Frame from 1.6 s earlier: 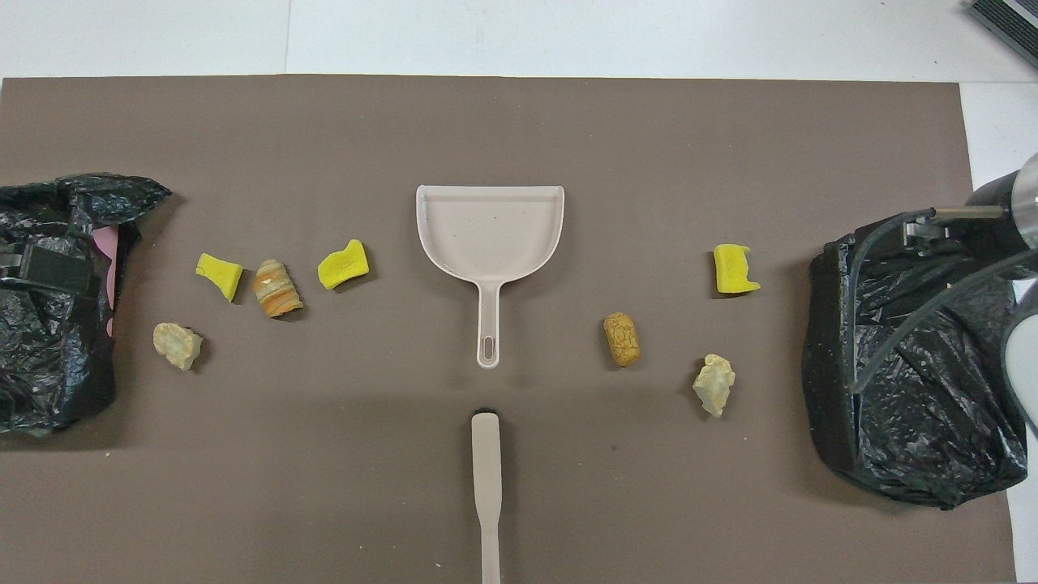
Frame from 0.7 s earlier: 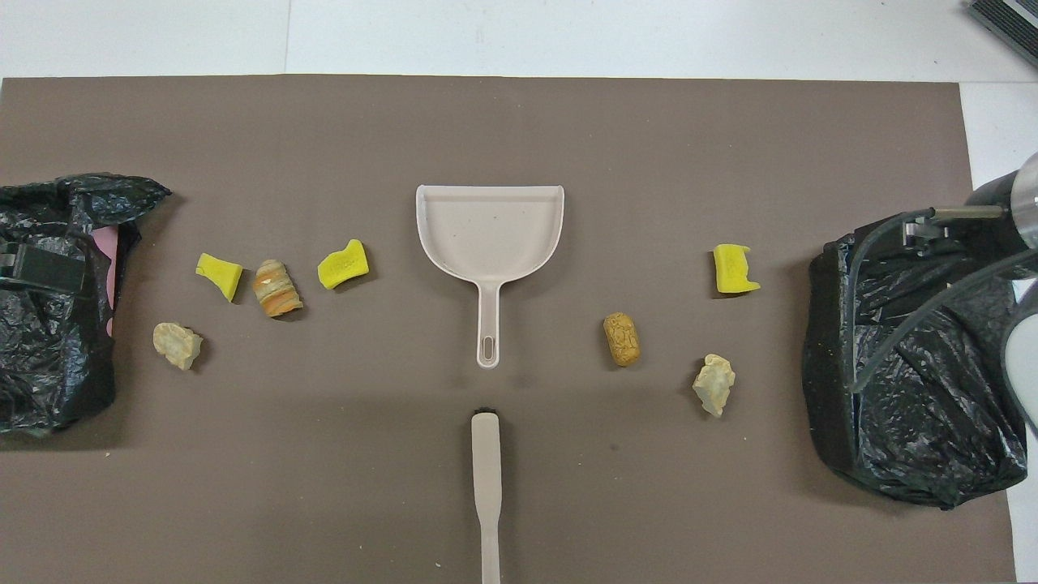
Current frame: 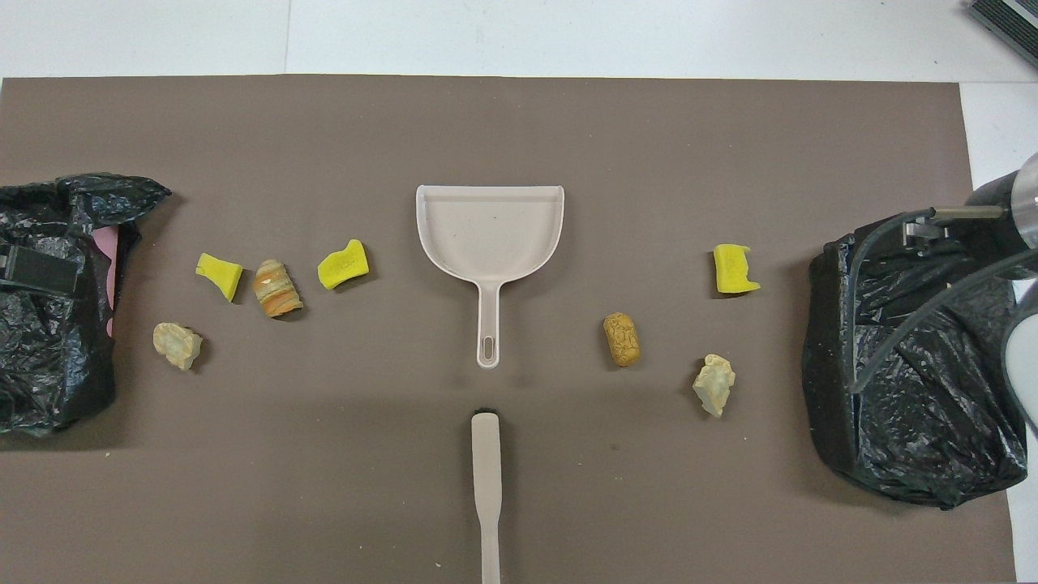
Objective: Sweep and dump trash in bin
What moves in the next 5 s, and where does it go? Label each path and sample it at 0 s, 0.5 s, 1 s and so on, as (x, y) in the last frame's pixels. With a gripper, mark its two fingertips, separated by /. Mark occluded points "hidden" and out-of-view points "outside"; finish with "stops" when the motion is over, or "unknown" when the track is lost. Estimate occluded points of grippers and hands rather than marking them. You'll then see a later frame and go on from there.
beige dustpan: (490, 250) (490, 250) (490, 250) (490, 250) (490, 250) (490, 250) (490, 250) (490, 250) (490, 250) (490, 249) (501, 226)
beige hand brush: (487, 511) (487, 511) (487, 511) (487, 511) (487, 511) (487, 511) (487, 511) (487, 511) (464, 501) (425, 471) (349, 420)
robot's left gripper: (74, 287)/outside (202, 327)/(122, 314) (314, 369)/(248, 345) (406, 436)/(342, 411) (511, 543)/(446, 527) (510, 567)/(446, 555) (514, 558)/(458, 547) (498, 550)/(475, 546) (474, 538)/(456, 537) (411, 482)/(393, 486) (331, 424)/(313, 429)
robot's right gripper: (956, 258)/(861, 254) (956, 258)/(861, 254) (956, 258)/(861, 254) (958, 258)/(862, 254) (931, 233)/(839, 231) (747, 240)/(669, 240) (564, 293)/(496, 293) (507, 326)/(445, 329) (521, 318)/(466, 321) (506, 318)/(486, 319) (540, 280)/(520, 285)

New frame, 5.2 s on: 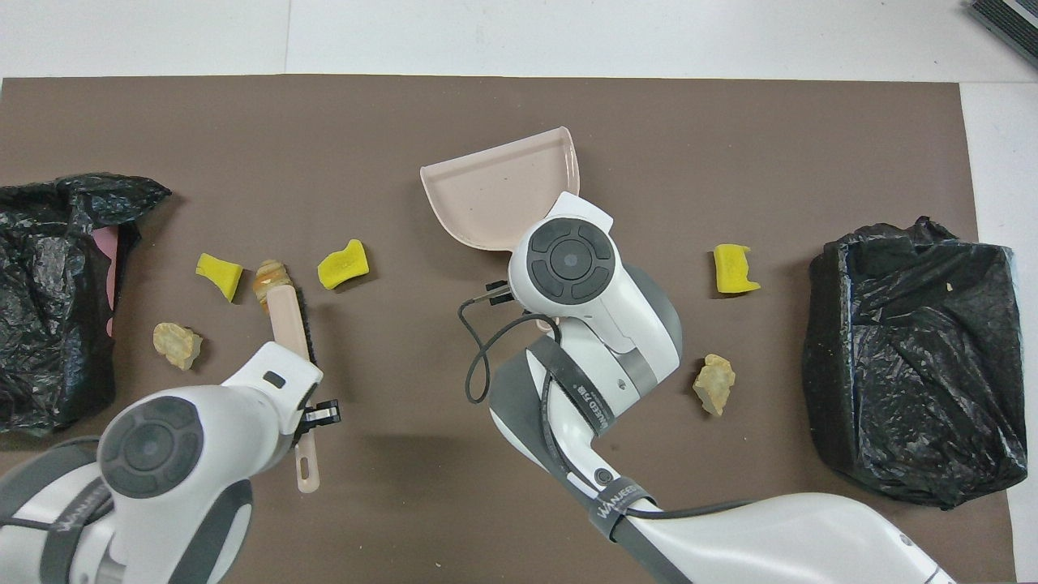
beige dustpan: (511, 206) (516, 225) (528, 235) (518, 253) (506, 261) (506, 261) (506, 261) (506, 261) (506, 261) (509, 258) (514, 255)
beige hand brush: (295, 384) (162, 364) (139, 374) (190, 350) (265, 303) (279, 297) (320, 297) (448, 310) (434, 306) (399, 327) (403, 335)
yellow sponge wedge: (219, 274) (219, 274) (219, 274) (235, 269) (310, 248) (321, 249) (358, 252) (477, 262) (469, 261) (443, 258) (445, 255)
striped bread piece: (277, 289) (277, 289) (277, 289) (290, 289) (348, 292) (356, 294) (385, 297) (483, 306) (494, 308) stops
curved yellow sponge piece: (342, 264) (342, 264) (342, 264) (351, 263) (389, 255) (389, 254) (410, 251) (499, 245) (515, 243) (515, 241) (521, 237)
beige chunk: (177, 344) (177, 344) (177, 344) (205, 329) (302, 283) (315, 286) (356, 287) (491, 282) (521, 281) (523, 277) (529, 272)
robot's left gripper: (278, 399)/(259, 404) (175, 394)/(155, 399) (175, 403)/(156, 409) (261, 361)/(244, 366) (267, 327)/(248, 332) (246, 322)/(227, 324) (327, 329)/(310, 329) (474, 347)/(458, 348) (450, 330)/(433, 333) (408, 368)/(390, 372) (415, 362)/(398, 364)
robot's right gripper: (545, 282)/(526, 290) (589, 262)/(578, 278) (609, 244)/(606, 264) (590, 248)/(590, 267) (587, 247)/(588, 266) (587, 247)/(588, 266) (587, 247)/(588, 266) (587, 247)/(588, 266) (587, 247)/(588, 266) (591, 244)/(591, 263) (599, 238)/(600, 257)

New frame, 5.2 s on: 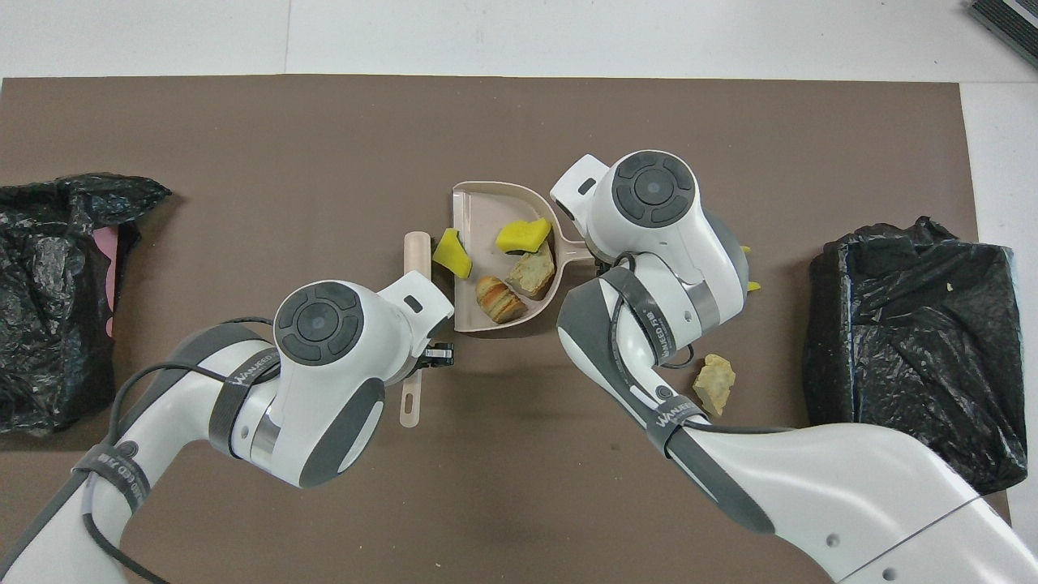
beige dustpan: (517, 253) (517, 253) (526, 240) (545, 217) (553, 222) (555, 257) (548, 260) (548, 260) (549, 257) (551, 244) (588, 214)
beige hand brush: (414, 324) (436, 323) (448, 330) (443, 344) (436, 339) (400, 306) (410, 304) (472, 318) (473, 323) (451, 363) (449, 372)
yellow sponge wedge: (451, 253) (474, 255) (475, 251) (459, 252) (463, 262) (461, 263) (471, 264) (512, 269) (512, 268) (487, 258) (512, 223)
striped bread piece: (500, 300) (500, 300) (510, 288) (527, 264) (538, 270) (540, 303) (534, 307) (534, 307) (534, 304) (535, 289) (563, 260)
curved yellow sponge piece: (524, 235) (524, 235) (535, 223) (556, 200) (565, 204) (560, 238) (553, 240) (553, 240) (553, 236) (553, 221) (593, 192)
beige chunk: (532, 271) (532, 271) (541, 260) (561, 239) (571, 243) (569, 275) (562, 278) (560, 278) (563, 273) (566, 258) (602, 234)
robot's left gripper: (425, 357)/(408, 357) (468, 353)/(451, 352) (457, 364)/(440, 368) (465, 379)/(447, 382) (462, 376)/(445, 380) (408, 334)/(391, 337) (430, 342)/(413, 343) (503, 339)/(487, 341) (490, 350)/(474, 354) (470, 389)/(455, 393) (464, 394)/(448, 398)
robot's right gripper: (599, 238)/(600, 258) (599, 238)/(600, 257) (613, 224)/(613, 244) (653, 198)/(652, 219) (654, 210)/(655, 231) (634, 236)/(636, 255) (629, 235)/(632, 255) (629, 235)/(632, 255) (629, 236)/(632, 255) (635, 225)/(636, 245) (674, 206)/(672, 226)

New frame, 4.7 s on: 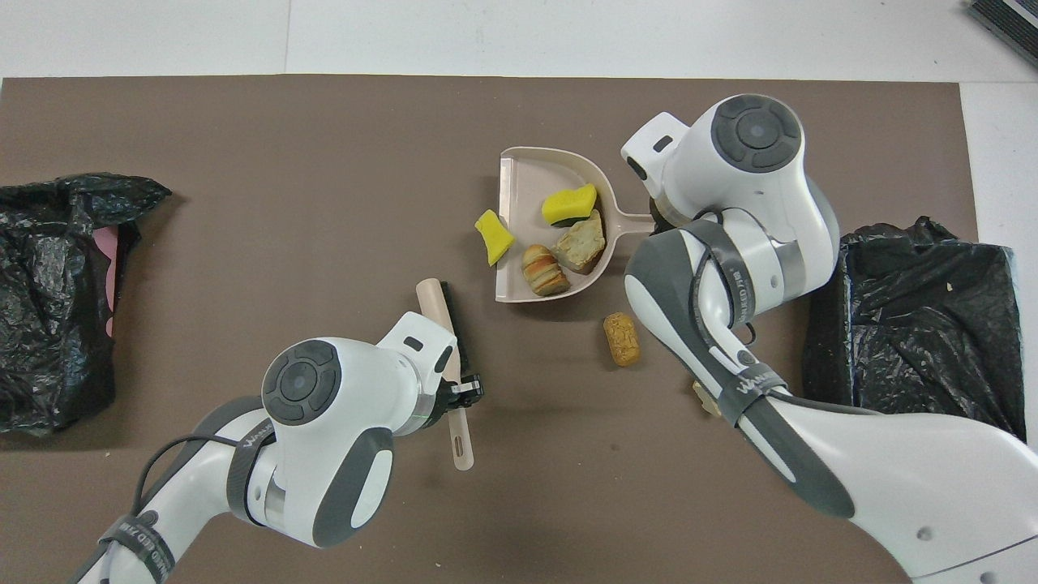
beige dustpan: (566, 225) (607, 204) (758, 211) (878, 260) (949, 330) (986, 373) (990, 376) (1001, 364) (1032, 337) (978, 270) (842, 209)
beige hand brush: (448, 370) (450, 374) (455, 422) (445, 456) (439, 463) stops
yellow sponge wedge: (493, 237) (529, 211) (678, 216) (803, 265) (873, 334) (905, 375) (903, 380) (888, 375) (881, 375) (882, 375) hidden
striped bread piece: (543, 271) (579, 252) (725, 263) (846, 312) (922, 378) (964, 414) (966, 414) (931, 418) (893, 436) (894, 436) hidden
curved yellow sponge piece: (569, 203) (613, 184) (761, 190) (880, 236) (951, 302) (988, 342) (973, 340) (928, 328) (906, 323) (913, 316) hidden
beige chunk: (581, 243) (620, 227) (770, 235) (892, 283) (969, 348) (1012, 386) (1006, 379) (963, 369) (932, 385) (939, 386) hidden
robot's left gripper: (466, 396)/(450, 401) (465, 396)/(448, 400) (479, 455)/(461, 457) (454, 488)/(435, 490) (454, 430)/(391, 443) (386, 303)/(323, 309) (276, 246)/(209, 247) (242, 232)/(172, 235) (194, 214)/(118, 221) (104, 223)/(21, 232) (77, 271)/outside
robot's right gripper: (654, 213)/(654, 233) (693, 202)/(691, 223) (877, 198)/(876, 221) (994, 249)/(996, 272) outside outside outside outside outside outside (962, 177)/(961, 207)

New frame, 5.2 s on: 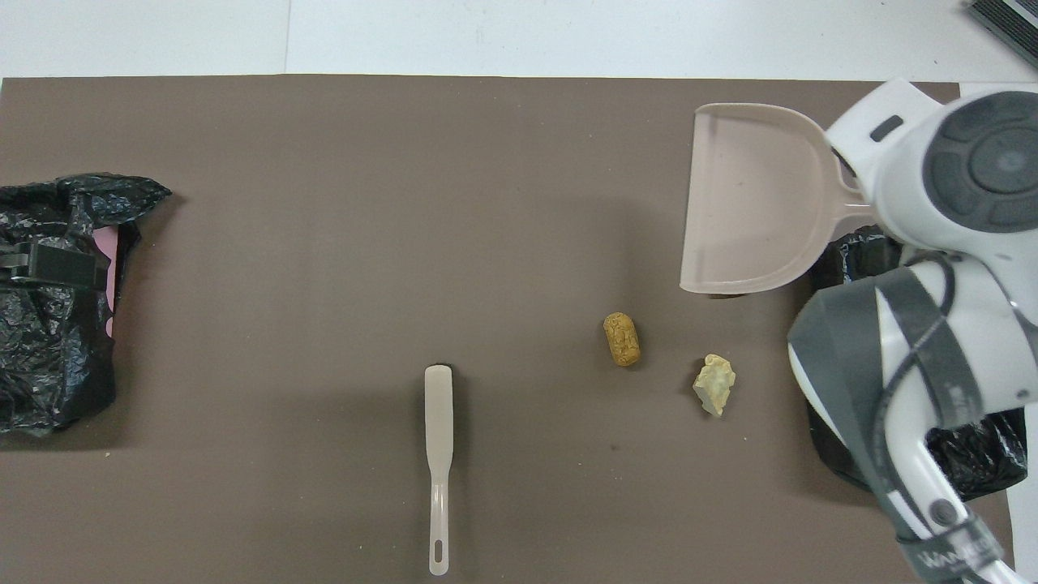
beige dustpan: (778, 200) (609, 145) (563, 149) (488, 195) (449, 225) (443, 232) stops
beige hand brush: (438, 464) (438, 464) (438, 464) (438, 464) (438, 464) (438, 464) hidden (438, 464) (438, 464) (438, 464) (473, 469)
robot's left gripper: (99, 280)/(8, 282) (93, 290)/outside (106, 309)/(13, 303) (106, 278)/(12, 272) (119, 264)/(28, 258) (127, 265)/(37, 258) (132, 267)/(44, 261) (217, 255)/(138, 241) (363, 248)/(298, 236) (451, 283)/(390, 277) (454, 295)/(422, 293)
robot's right gripper: (878, 182)/(873, 210) (692, 198)/(675, 217) (569, 239)/(547, 245) (479, 277)/(458, 278) (450, 299)/(429, 299) (461, 296)/(414, 293) (445, 382)/(382, 382) (466, 501)/(408, 505) (469, 521)/(422, 523) (459, 523)/(431, 525) (478, 549)/(460, 550)

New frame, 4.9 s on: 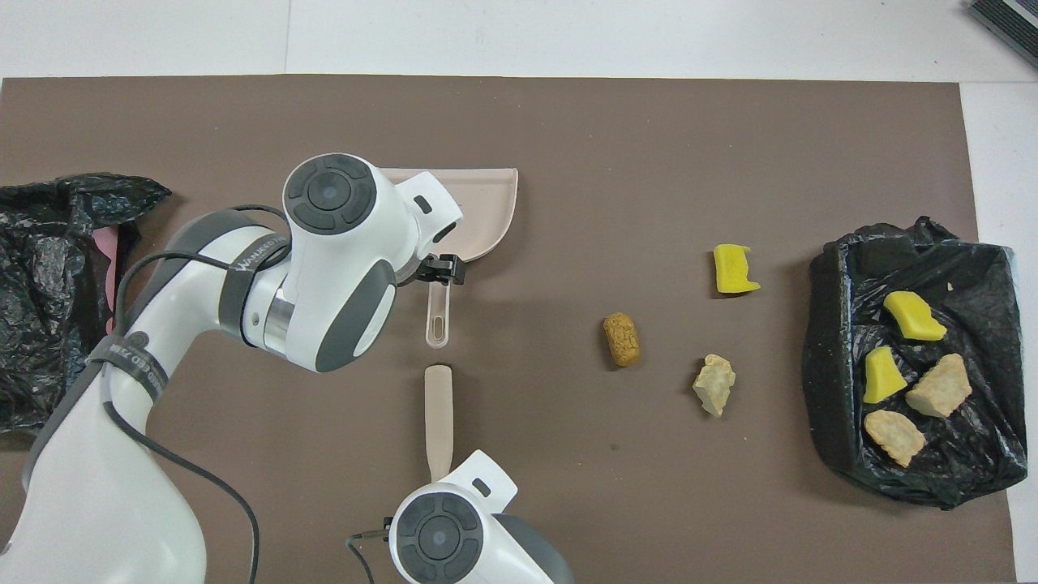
beige dustpan: (443, 232) (422, 210) (391, 196) (321, 250) (393, 321) (426, 345) (431, 345) (449, 344) (465, 350) stops
beige hand brush: (438, 464) (578, 484) (676, 473) (723, 448) (613, 391) (578, 374) (663, 331) (748, 283) (715, 317) (615, 354) (543, 355)
orange-brown nugget: (621, 339) (621, 339) (621, 339) (618, 338) (554, 307) (515, 305) (514, 305) (518, 305) (528, 306) (508, 301) (481, 294)
pale cream chunk: (714, 384) (714, 384) (713, 384) (702, 379) (580, 331) (546, 325) (555, 324) (556, 324) (561, 324) (538, 327) (478, 340)
notched yellow sponge piece: (735, 269) (735, 269) (735, 269) (735, 269) (735, 269) (735, 269) (735, 269) (733, 270) (696, 282) (587, 317) (509, 335)
robot's left gripper: (463, 297)/(418, 294) (423, 272)/(403, 271) (303, 274)/(283, 262) (227, 297)/(218, 276) (295, 343)/(292, 321) (344, 374)/(340, 354) (352, 369)/(349, 348) (373, 372)/(370, 352) (384, 373)/(381, 353) (386, 374)/(383, 354) (396, 369)/(393, 349)
robot's right gripper: (465, 536)/(447, 537) (593, 563)/(574, 560) (745, 506)/(726, 501) (732, 501)/(714, 496) (629, 442)/(612, 443) (679, 388)/(661, 393) (764, 340)/(745, 345) (796, 327)/(777, 329) (754, 357)/(737, 360) (643, 400)/(626, 405) (567, 416)/(550, 421)

